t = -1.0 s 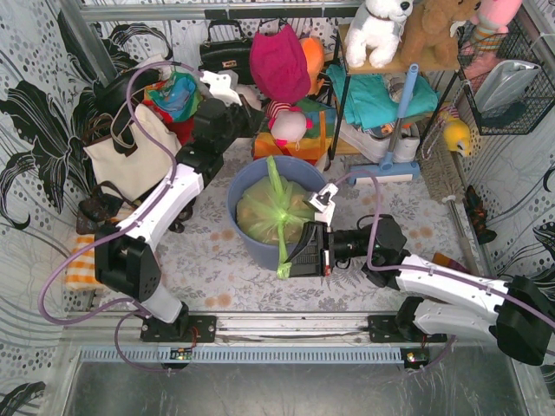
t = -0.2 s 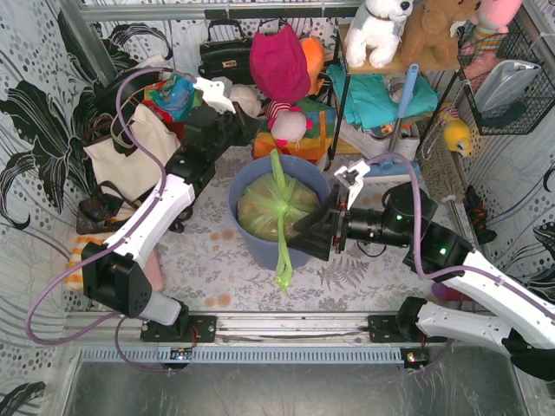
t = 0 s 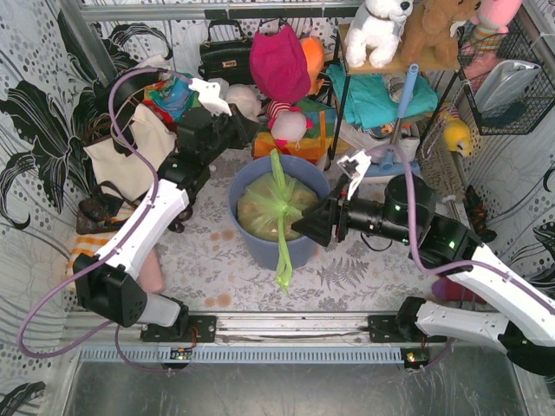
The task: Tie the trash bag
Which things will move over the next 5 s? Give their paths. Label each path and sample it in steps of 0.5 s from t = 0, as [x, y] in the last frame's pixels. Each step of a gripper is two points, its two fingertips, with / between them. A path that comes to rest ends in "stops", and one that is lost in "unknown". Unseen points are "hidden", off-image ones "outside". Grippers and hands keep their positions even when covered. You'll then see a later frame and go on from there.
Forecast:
robot's left gripper: [255, 123]/[258, 123] [249, 139]/[253, 140] [246, 144]/[251, 145] [218, 156]/[230, 155] [165, 198]/[192, 184] [169, 206]/[197, 199] [180, 200]/[208, 198] [180, 199]/[208, 197] stops
robot's right gripper: [291, 225]/[300, 214] [273, 222]/[279, 218] [275, 199]/[280, 197] [319, 154]/[333, 150] [386, 185]/[416, 191] [396, 201]/[425, 208] [385, 199]/[414, 201] stops

